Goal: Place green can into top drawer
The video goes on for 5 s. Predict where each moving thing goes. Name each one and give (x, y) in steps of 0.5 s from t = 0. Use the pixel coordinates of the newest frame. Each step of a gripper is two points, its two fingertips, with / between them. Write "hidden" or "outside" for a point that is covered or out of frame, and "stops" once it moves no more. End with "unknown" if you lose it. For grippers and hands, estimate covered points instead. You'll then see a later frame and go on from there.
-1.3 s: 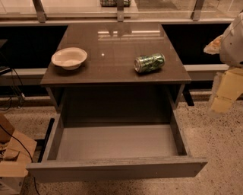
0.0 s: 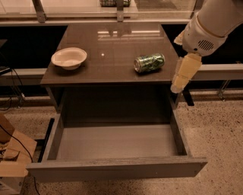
green can: (150, 63) (150, 63) (150, 63) (150, 63) (150, 63) (150, 63) (151, 64) (153, 63) (147, 64) (127, 82) (113, 101)
robot gripper with yellow fingers: (175, 91)/(174, 81) (170, 86)/(169, 77) (166, 78)/(164, 69) (158, 74)/(156, 65) (150, 74)/(149, 64) (150, 73)/(149, 61) (154, 73)/(153, 60) (159, 72)/(158, 59) (155, 76)/(153, 58) (135, 95)/(134, 76) (120, 114)/(120, 96)

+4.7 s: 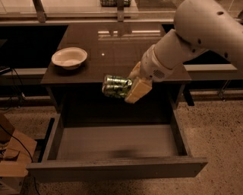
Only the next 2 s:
green can: (121, 88) (112, 104) (108, 116) (111, 122) (114, 129)
robot gripper with yellow fingers: (129, 101)/(127, 82) (118, 118)/(118, 101) (114, 128)/(115, 113) (116, 134)/(118, 120) (118, 141)/(120, 126)

